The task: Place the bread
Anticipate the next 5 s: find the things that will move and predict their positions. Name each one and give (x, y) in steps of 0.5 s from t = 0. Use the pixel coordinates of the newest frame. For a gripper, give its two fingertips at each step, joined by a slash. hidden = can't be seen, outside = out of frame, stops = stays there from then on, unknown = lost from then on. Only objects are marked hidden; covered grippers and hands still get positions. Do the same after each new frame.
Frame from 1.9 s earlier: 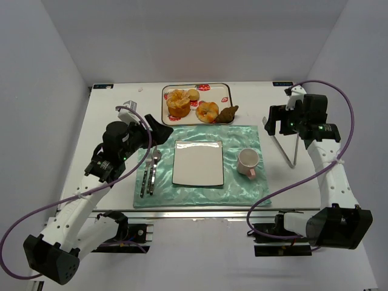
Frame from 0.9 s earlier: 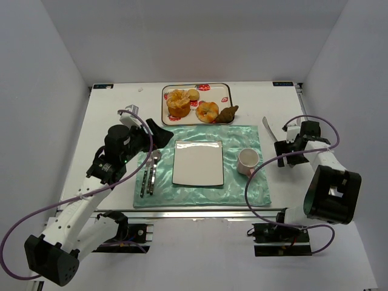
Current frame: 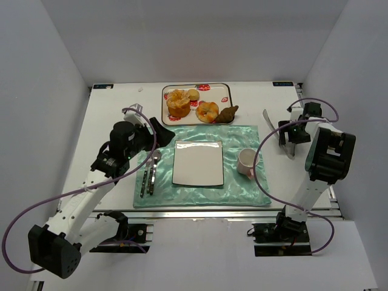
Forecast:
metal tongs: (284, 135) (283, 128) (279, 107) (242, 104) (229, 112) (228, 112) (225, 110) (220, 109) (217, 136) (213, 149) (224, 133)
round golden bagel bread: (207, 112) (207, 112) (207, 112) (207, 112) (207, 112) (207, 112) (204, 109) (197, 109) (193, 140) (189, 156) (190, 154)
robot's left gripper: (158, 136)/(174, 133) (157, 135)/(173, 132) (155, 134)/(171, 131) (153, 135)/(169, 131) (150, 136)/(166, 132) (149, 136)/(165, 132) (149, 137)/(165, 132) (149, 136)/(165, 132) (149, 136)/(165, 132) (146, 138)/(161, 133) (146, 139)/(162, 134)
robot's right gripper: (280, 144)/(296, 143) (284, 142)/(288, 142) (280, 116)/(287, 115) (247, 113)/(254, 110) (233, 121)/(239, 118) (232, 119)/(240, 115) (232, 117)/(232, 117) (229, 112)/(231, 111) (228, 152)/(229, 151) (222, 157)/(227, 151) (233, 133)/(239, 129)

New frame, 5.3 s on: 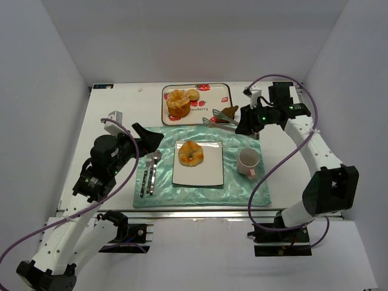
metal tongs: (229, 125) (254, 111) (249, 114) (245, 115) (244, 114) (245, 117) (249, 120) (252, 116) (251, 114) (248, 116) (242, 116)
robot's right gripper: (236, 131)/(242, 128) (258, 116)/(265, 117) (250, 117)/(256, 119) (249, 121)/(253, 123) (244, 121)/(248, 124) (249, 121)/(253, 125) (249, 122)/(253, 126) (258, 119)/(261, 123) (256, 117)/(259, 122) (255, 118)/(259, 123) (248, 120)/(251, 124)

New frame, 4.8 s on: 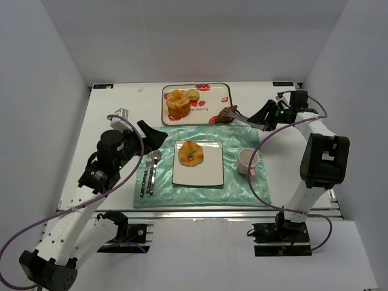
metal tongs: (242, 118) (240, 112) (238, 130) (227, 165) (226, 164) (224, 155) (232, 125) (271, 116) (283, 132) (287, 138) (287, 139)
dark brown croissant: (226, 115) (222, 106) (212, 123) (198, 168) (200, 169) (206, 167) stops
robot's left gripper: (151, 139)/(166, 133) (150, 139)/(166, 134) (150, 139)/(165, 134) (151, 140)/(166, 136) (148, 143)/(162, 139) (147, 145)/(161, 140) (148, 144)/(163, 139) (150, 141)/(165, 137) (152, 141)/(167, 137) stops
robot's right gripper: (248, 120)/(251, 125) (247, 116)/(249, 119) (247, 131)/(249, 132) (238, 168)/(240, 166) (237, 168)/(240, 165) (234, 158)/(238, 155) (240, 131)/(244, 129) (273, 119)/(278, 120) (284, 141)/(290, 142) (282, 148)/(296, 149) (292, 125)/(310, 124)

